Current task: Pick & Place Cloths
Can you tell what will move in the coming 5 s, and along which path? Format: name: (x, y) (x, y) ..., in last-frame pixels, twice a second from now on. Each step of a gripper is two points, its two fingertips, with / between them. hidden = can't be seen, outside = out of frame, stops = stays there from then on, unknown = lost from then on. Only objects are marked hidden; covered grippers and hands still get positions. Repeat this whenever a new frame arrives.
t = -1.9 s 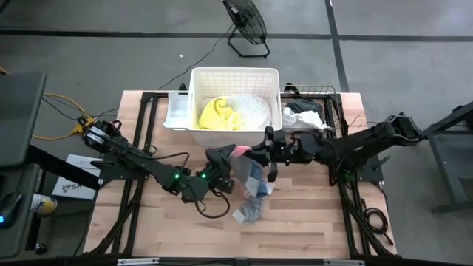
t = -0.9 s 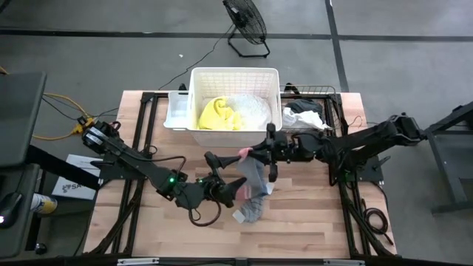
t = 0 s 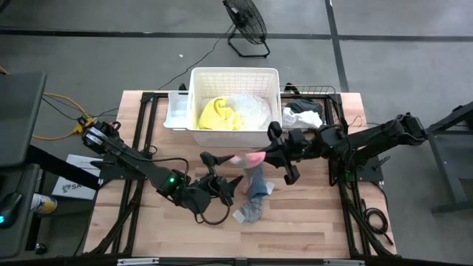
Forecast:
grey and pink sock: (248, 166) (249, 167) (249, 168) (249, 169) (250, 170) (244, 172) (226, 167) (205, 144) (186, 121) (174, 107) (167, 101)
robot's left gripper: (235, 154)/(243, 174) (242, 161)/(248, 183) (244, 170)/(248, 186) (245, 177)/(245, 178) (244, 178)/(244, 178) (241, 177)/(241, 177) (226, 167)/(226, 167) (201, 140)/(201, 140) (181, 113)/(181, 113) (163, 95)/(163, 95) (157, 83)/(157, 83)
robot's right gripper: (254, 155)/(254, 155) (256, 157)/(256, 157) (256, 157)/(256, 157) (255, 157)/(255, 157) (257, 160)/(256, 158) (268, 154)/(266, 146) (271, 153)/(271, 146) (264, 164)/(265, 156) (259, 168)/(259, 161) stops

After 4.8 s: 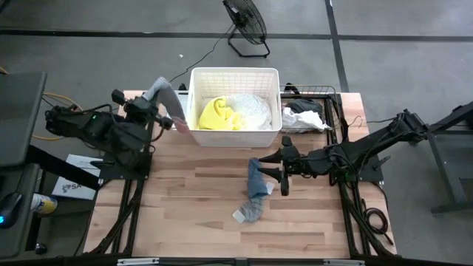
grey and pink sock: (168, 101) (167, 100) (167, 102) (174, 100) (177, 100) (176, 106) (176, 112) stops
robot's left gripper: (159, 88)/(159, 88) (155, 80)/(155, 80) (149, 78)/(149, 78) (169, 79)/(169, 79) (178, 87)/(178, 87) (182, 100)/(182, 100) (183, 106)/(183, 106) (182, 105)/(183, 109) (177, 97)/(179, 104) (173, 92)/(177, 99) (173, 101)/(176, 108)

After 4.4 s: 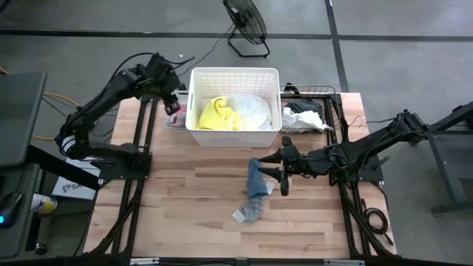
robot's left gripper: (173, 92)/(177, 99) (172, 97)/(176, 103) (172, 124)/(173, 125) (174, 133)/(174, 133) (181, 112)/(181, 112) (178, 112)/(178, 112) (175, 112)/(175, 112) (170, 109)/(170, 109) (174, 115)/(174, 115) (180, 121)/(180, 121) (192, 141)/(192, 141)
robot's right gripper: (258, 169)/(259, 161) (258, 169)/(259, 161) (258, 169)/(259, 162) (258, 169)/(259, 162) (258, 166)/(259, 159) (258, 166)/(259, 159) (258, 166)/(260, 159) (258, 167)/(260, 160) (262, 183)/(263, 175) (258, 201)/(258, 194) (262, 197)/(262, 190)

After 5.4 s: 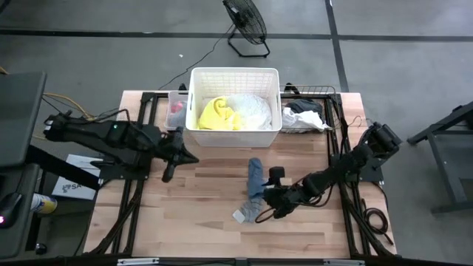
blue sock: (256, 180) (256, 180) (255, 178) (253, 181) (248, 187) (245, 190) (241, 188) (239, 188) stops
robot's left gripper: (199, 160)/(199, 160) (207, 176)/(207, 176) (211, 178)/(211, 178) (211, 179)/(211, 179) (212, 178)/(212, 178) (211, 178)/(211, 178) (216, 176)/(214, 185) (228, 178)/(224, 193) (230, 177)/(226, 192) (232, 176)/(227, 194) (238, 174)/(234, 193)
robot's right gripper: (263, 197)/(262, 186) (260, 194)/(260, 182) (258, 188)/(258, 184) (252, 188)/(252, 188) (249, 184)/(249, 184) (244, 186)/(244, 186) (241, 184)/(241, 184) (240, 181)/(240, 181) (237, 180)/(237, 180) stops

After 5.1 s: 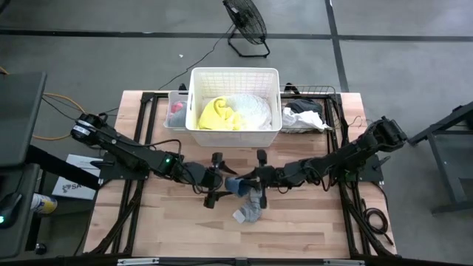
blue sock: (237, 185) (237, 185) (237, 185) (233, 180) (223, 169) (201, 151) (188, 134) (173, 118) (165, 107) (171, 102) (174, 97)
robot's left gripper: (238, 175)/(235, 192) (237, 181)/(236, 185) (236, 183)/(236, 184) (234, 183)/(234, 183) (222, 168)/(222, 168) (198, 151)/(199, 151) (187, 135)/(187, 135) (169, 114)/(169, 114) (162, 106)/(162, 106) (160, 101)/(160, 101) (171, 99)/(171, 99)
robot's right gripper: (236, 180)/(236, 180) (235, 176)/(235, 176) (235, 180)/(235, 180) (242, 182)/(242, 172) (246, 179)/(248, 169) (247, 182)/(249, 171) (249, 181)/(251, 171) (249, 178)/(252, 168) (249, 175)/(252, 165) stops

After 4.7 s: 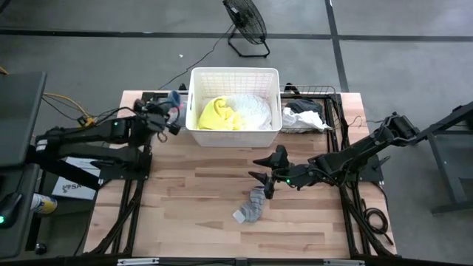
blue sock: (173, 100) (175, 95) (178, 105) (178, 110) stops
robot's left gripper: (168, 103)/(168, 104) (172, 98)/(172, 98) (178, 106)/(178, 106) (180, 111)/(181, 112) (177, 109)/(184, 112) (172, 103)/(180, 107) (178, 108)/(181, 115) (189, 127)/(190, 136) (204, 155)/(203, 166) (208, 175)/(209, 187) (212, 181)/(214, 192)
robot's right gripper: (249, 172)/(253, 163) (250, 172)/(253, 163) (250, 172)/(254, 163) (250, 173)/(254, 163) (250, 175)/(253, 165) (250, 176)/(253, 166) (256, 195)/(257, 184) (256, 208)/(255, 197) (263, 198)/(264, 188) (259, 199)/(260, 189) (255, 196)/(257, 191)

